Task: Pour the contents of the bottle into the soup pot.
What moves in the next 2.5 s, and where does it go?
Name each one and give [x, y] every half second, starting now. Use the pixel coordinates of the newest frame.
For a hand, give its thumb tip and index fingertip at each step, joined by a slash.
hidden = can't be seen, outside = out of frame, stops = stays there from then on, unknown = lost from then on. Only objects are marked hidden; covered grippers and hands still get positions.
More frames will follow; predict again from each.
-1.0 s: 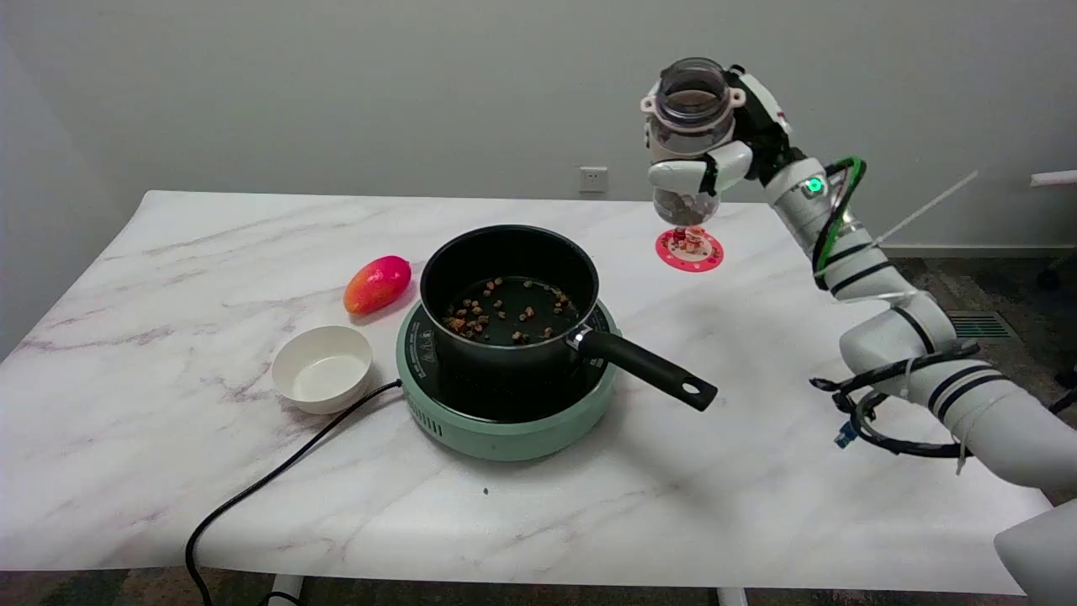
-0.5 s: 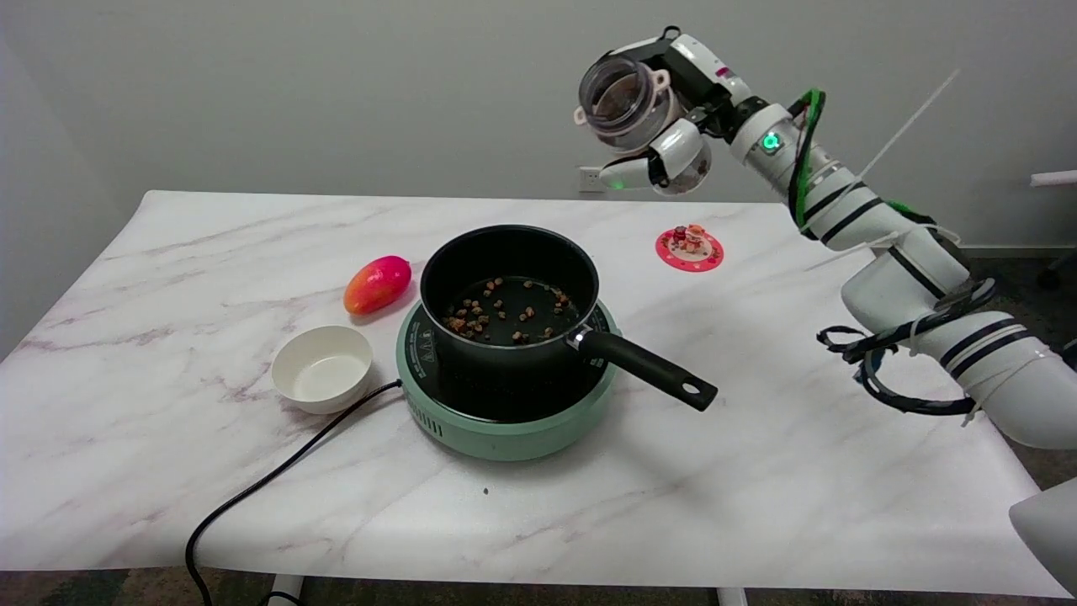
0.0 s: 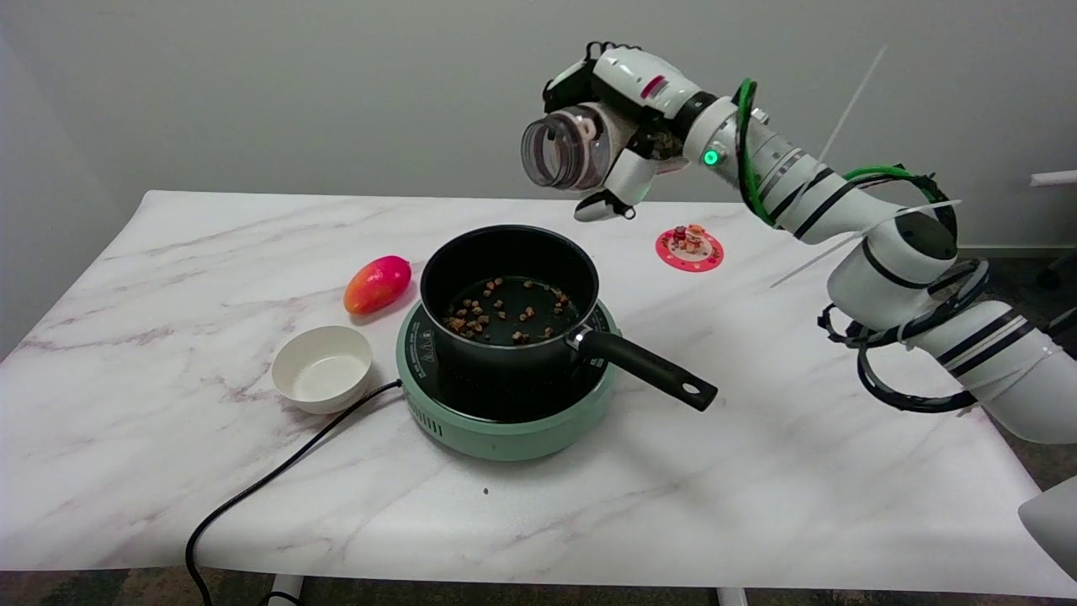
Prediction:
white robot hand: [577, 214]/[549, 104] [574, 234]/[518, 128] [586, 233]/[515, 140] [596, 225]/[515, 140] [604, 211]/[515, 132] [606, 205]/[512, 128]

